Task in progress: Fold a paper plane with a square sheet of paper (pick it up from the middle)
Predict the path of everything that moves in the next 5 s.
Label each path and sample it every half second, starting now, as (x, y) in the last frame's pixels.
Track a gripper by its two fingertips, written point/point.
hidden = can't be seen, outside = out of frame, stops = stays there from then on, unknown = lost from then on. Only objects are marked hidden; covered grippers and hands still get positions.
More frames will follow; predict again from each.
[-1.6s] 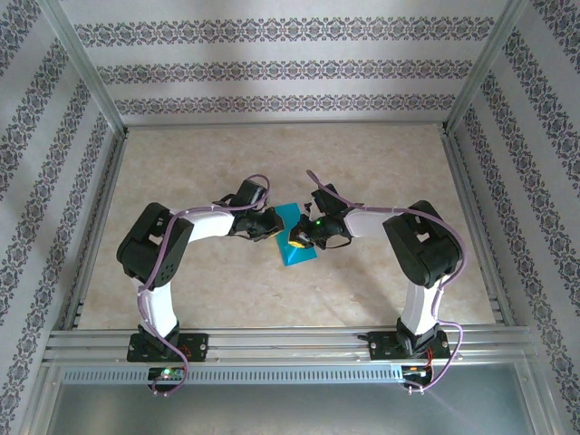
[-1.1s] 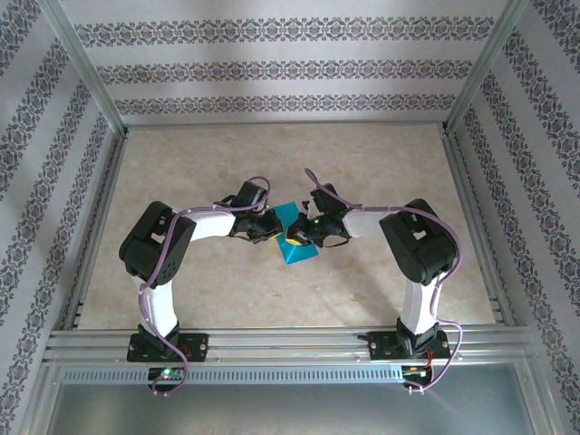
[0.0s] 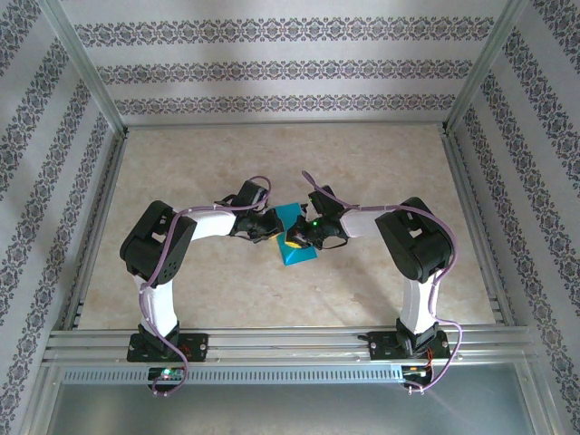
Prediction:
robot's left gripper: (281, 232)/(282, 232) (281, 232)/(282, 232) (281, 232)/(282, 232) (281, 232)/(282, 232) (277, 228)/(280, 227) (262, 227)/(264, 226) (269, 231)/(272, 230) (283, 233)/(283, 233) (281, 236)/(281, 236) stops

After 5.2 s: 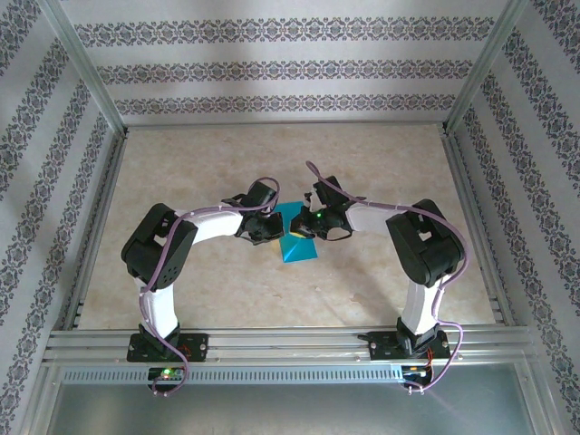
robot's left gripper: (280, 236)/(280, 236) (281, 235)/(281, 235) (290, 236)/(293, 235) (292, 252)/(294, 251) (288, 255)/(290, 255) (278, 264)/(279, 263) (286, 255)/(286, 255) stops
robot's right gripper: (290, 232)/(291, 232) (298, 238)/(298, 238) (297, 237)/(298, 237) (298, 237)/(298, 237) (298, 237)/(298, 237) (298, 237)/(298, 237) (298, 237)/(298, 237) (298, 234)/(299, 235) (287, 241)/(287, 241) (291, 242)/(292, 242) (306, 227)/(306, 227)

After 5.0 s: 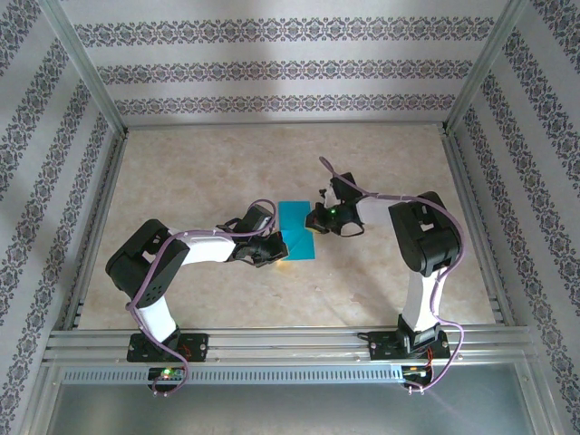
robot's left gripper: (285, 255)/(285, 255) (284, 256)/(285, 256) (285, 255)/(285, 255) (283, 255)/(283, 255) (283, 256)/(283, 256) (283, 256)/(283, 256) (283, 256)/(283, 256) (284, 247)/(288, 246) (292, 233)/(294, 232) (285, 237)/(285, 237) (285, 237)/(285, 237)
robot's right gripper: (307, 226)/(307, 226) (300, 227)/(300, 227) (296, 240)/(296, 240) (296, 240)/(296, 240) (288, 242)/(288, 242) (290, 246)/(290, 246) (311, 231)/(311, 231) (323, 213)/(328, 216) (307, 227)/(316, 235) (305, 231)/(314, 240) (303, 234)/(310, 240)

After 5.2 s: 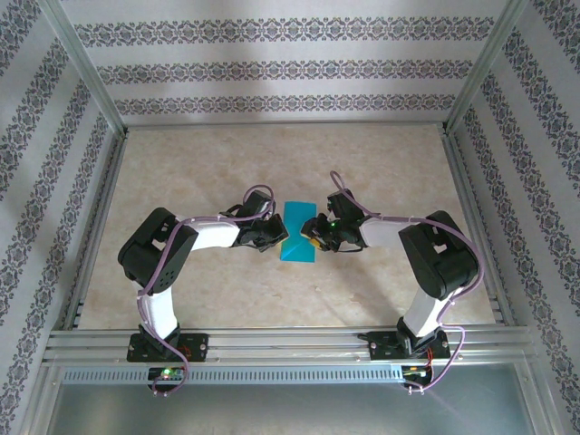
blue folded paper: (299, 232) (299, 232) (299, 231) (296, 217) (293, 199) (289, 181) (285, 186) (275, 195) (263, 209) (262, 215) (261, 218)
robot's left gripper: (285, 237)/(285, 237) (285, 237)/(285, 237) (285, 236)/(285, 236) (267, 219)/(280, 208) (276, 207)/(289, 193) (283, 197)/(288, 191) (284, 194)/(285, 193) (255, 205)/(257, 205) (253, 215)/(255, 216) (266, 230)/(285, 234) (221, 219)/(249, 207)
robot's right gripper: (303, 234)/(310, 240) (298, 229)/(304, 234) (298, 234)/(299, 234) (303, 204)/(303, 204) (295, 183)/(295, 183) (292, 183)/(293, 183) (301, 180)/(302, 187) (335, 182)/(347, 194) (357, 184)/(383, 196) (366, 189)/(391, 203) (306, 215)/(327, 223)

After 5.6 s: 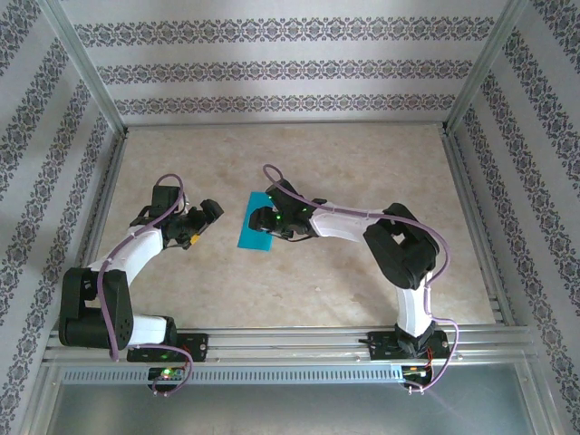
blue folded paper: (259, 221) (269, 225) (283, 231) (285, 231) (285, 229) (285, 228) (284, 228) (284, 228) (284, 226) stops
robot's left gripper: (200, 234)/(220, 214) (205, 231)/(224, 211) (222, 237)/(239, 218) (249, 252)/(268, 235) (261, 250)/(271, 240) (267, 250)/(274, 243) (273, 243)/(278, 238) (273, 242)/(276, 239) (274, 237)/(274, 237) (275, 230)/(275, 230) (275, 231)/(275, 231)
robot's right gripper: (254, 224)/(268, 229) (261, 229)/(276, 233) (282, 236)/(296, 237) (285, 233)/(299, 236) (287, 235)/(300, 239) (287, 234)/(300, 239) (288, 234)/(300, 239) (288, 234)/(300, 239) (287, 223)/(303, 223) (278, 243)/(292, 229) (278, 249)/(289, 234)

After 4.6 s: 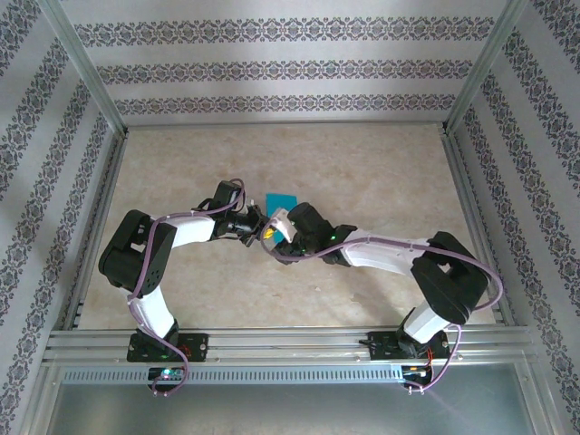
blue folded paper: (282, 223) (282, 224) (280, 226) (279, 228) (275, 238) stops
robot's left gripper: (275, 230)/(275, 230) (275, 230)/(275, 230) (274, 232)/(275, 230) (255, 217)/(263, 208) (272, 221)/(276, 218) (269, 229)/(270, 228) stops
robot's right gripper: (275, 249)/(288, 234) (279, 246)/(287, 234) (285, 243)/(286, 241) (281, 246)/(282, 246) (276, 257)/(276, 257) (278, 260)/(278, 259) (282, 254)/(282, 254) stops

